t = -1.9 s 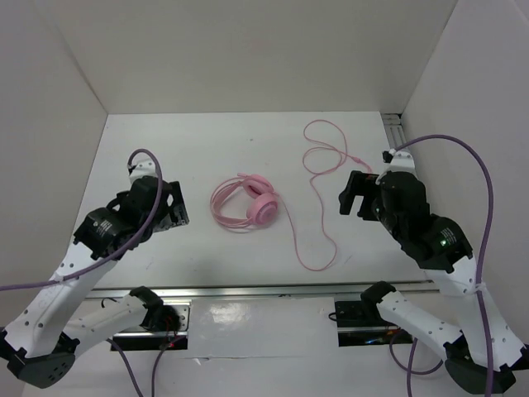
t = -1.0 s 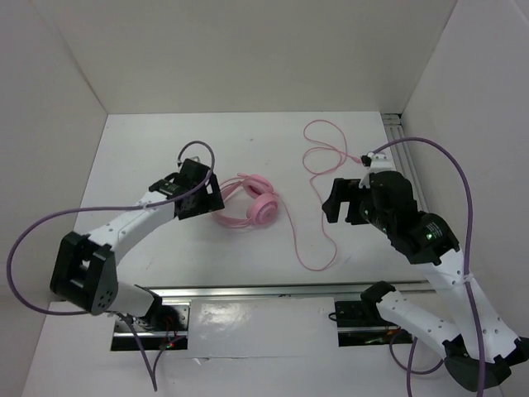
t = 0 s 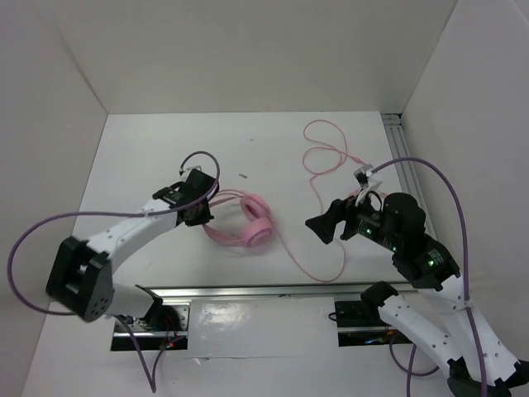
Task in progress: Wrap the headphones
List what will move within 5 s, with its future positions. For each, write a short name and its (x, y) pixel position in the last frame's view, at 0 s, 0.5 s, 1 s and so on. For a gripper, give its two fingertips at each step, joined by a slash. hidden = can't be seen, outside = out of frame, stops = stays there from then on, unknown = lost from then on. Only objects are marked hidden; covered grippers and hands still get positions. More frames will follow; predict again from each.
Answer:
pink wired headphones: (240, 219) (210, 176) (205, 159) (191, 152) (198, 182) (226, 213) (254, 234) (256, 241) (247, 248) (250, 218) (245, 192)
robot's left gripper: (204, 219)/(204, 219) (163, 178)/(163, 178) (156, 160)/(156, 160) (142, 158)/(142, 158) (142, 182)/(142, 182) (195, 194)/(195, 194) (226, 208)/(226, 208) (233, 214)/(233, 214) (220, 210)/(220, 210) (214, 186)/(214, 186) (196, 169)/(196, 169)
robot's right gripper: (307, 220)/(328, 209) (276, 224)/(288, 208) (250, 230)/(258, 213) (243, 215)/(243, 215) (255, 211)/(255, 211) (282, 210)/(282, 210) (292, 207)/(292, 207) (282, 201)/(284, 200) (262, 211)/(273, 201) (252, 207)/(262, 196) (261, 215)/(270, 198)

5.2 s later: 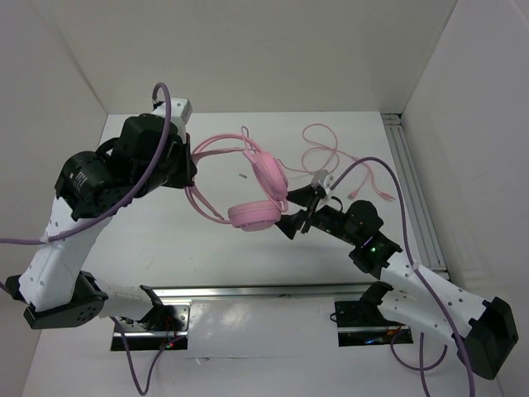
pink wired headphones: (241, 184) (243, 186) (241, 180) (236, 153) (234, 109) (223, 138) (245, 207) (249, 216) (249, 213) (240, 184) (232, 154)
robot's left gripper: (195, 169)/(195, 169) (199, 172)/(199, 172) (197, 170)/(197, 170) (191, 149)/(191, 149) (185, 108)/(185, 108) (181, 144)/(181, 144) (208, 197)/(208, 197) (218, 198)/(218, 198) (211, 188)/(211, 188) (199, 167)/(199, 167) (181, 146)/(181, 146)
robot's right gripper: (267, 214)/(279, 194) (260, 179)/(278, 163) (250, 169)/(263, 158) (243, 181)/(243, 180) (244, 219)/(244, 219) (241, 223)/(241, 223) (258, 189)/(258, 189) (278, 162)/(278, 162) (268, 154)/(276, 147) (235, 181)/(244, 172) (228, 194)/(231, 191)

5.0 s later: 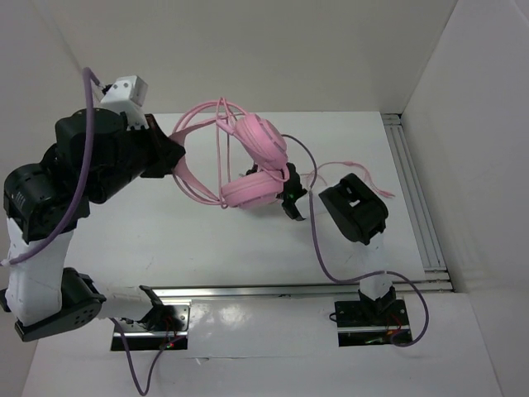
pink wired headphones: (233, 156) (206, 107) (201, 147) (217, 178) (230, 197) (240, 205) (235, 203) (220, 166) (214, 101) (205, 159) (217, 206)
robot's left gripper: (182, 148)/(182, 148) (155, 106)/(155, 106) (160, 152)/(160, 152) (179, 174)/(179, 174) (196, 189)/(196, 189) (210, 191)/(210, 191) (196, 177)/(196, 177) (175, 159)/(175, 159) (161, 107)/(161, 107) (165, 158)/(165, 158) (181, 197)/(181, 197)
robot's right gripper: (228, 192)/(231, 189) (248, 220)/(248, 220) (239, 223)/(239, 223) (252, 180)/(252, 180) (274, 140)/(274, 140) (266, 139)/(266, 139) (250, 144)/(252, 143) (234, 186)/(235, 184) (243, 233)/(243, 233) (237, 235)/(237, 235) (253, 189)/(253, 189)

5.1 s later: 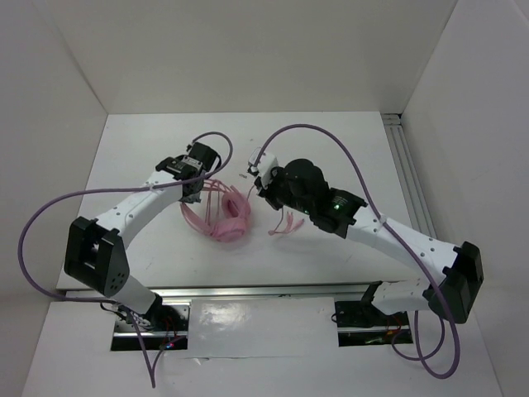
pink wired headphones: (218, 212) (249, 219) (240, 218) (226, 197) (222, 192) (222, 190) (216, 192) (214, 185) (209, 169) (207, 150) (203, 146)
robot's left gripper: (182, 199)/(182, 199) (215, 203)/(215, 203) (209, 196)/(209, 196) (184, 178)/(184, 178) (177, 175)/(177, 175) (176, 174)/(176, 174) (169, 176)/(169, 176) (168, 173)/(168, 173) (156, 164)/(156, 164) (155, 148)/(155, 148) (152, 146)/(152, 146)
robot's right gripper: (258, 187)/(258, 187) (284, 149)/(284, 149) (263, 149)/(264, 148) (232, 179)/(233, 177) (220, 187)/(222, 183) (223, 195)/(226, 190) (226, 203)/(229, 198) (225, 203)/(229, 197) (228, 208)/(229, 204) (227, 210)/(227, 204) (215, 215)/(217, 208)

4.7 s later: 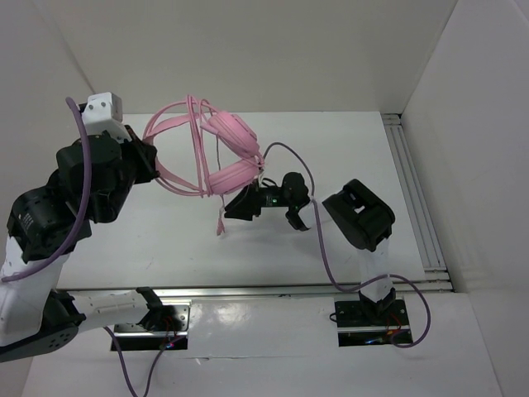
pink wired headphones: (205, 148) (202, 145) (198, 142) (194, 147) (194, 148) (195, 150) (196, 151) (192, 149) (198, 132) (202, 130) (210, 161)
robot's left gripper: (153, 147)/(153, 147) (151, 146)/(151, 146) (145, 143)/(145, 143) (141, 147)/(141, 147) (141, 148)/(141, 148) (145, 149)/(145, 149) (144, 151)/(144, 151) (142, 149)/(142, 149) (137, 141)/(137, 141) (151, 128)/(151, 128) (164, 168)/(164, 168)
robot's right gripper: (224, 215)/(224, 209) (213, 207)/(218, 200) (225, 221)/(233, 212) (209, 205)/(216, 196) (229, 213)/(239, 206) (215, 210)/(223, 200) (213, 207)/(223, 196) (214, 218)/(216, 216) (218, 236)/(218, 235) (209, 266)/(210, 264) (209, 263)/(209, 261)

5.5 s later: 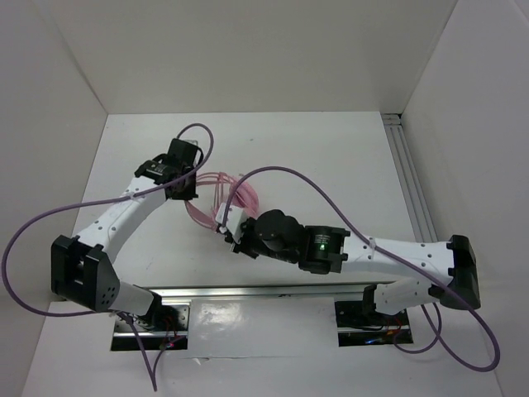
pink wired headphones: (222, 202) (234, 233) (235, 237) (235, 233) (235, 222) (224, 204) (214, 206) (202, 213) (191, 215) stops
robot's left gripper: (189, 196)/(189, 196) (199, 218)/(199, 218) (205, 223)/(205, 223) (203, 212)/(203, 212) (205, 205)/(205, 205) (185, 191)/(185, 191) (178, 204)/(178, 204) (165, 221)/(165, 221) (157, 222)/(157, 222) (139, 224)/(162, 214) (119, 189)/(148, 180)
robot's right gripper: (227, 236)/(228, 234) (254, 196)/(255, 194) (261, 188)/(262, 187) (263, 186)/(264, 185) (262, 197)/(271, 188) (268, 201)/(282, 190) (290, 184)/(316, 178) (285, 182)/(311, 175) (277, 187)/(302, 178) (272, 193)/(294, 183) (292, 175)/(319, 166)

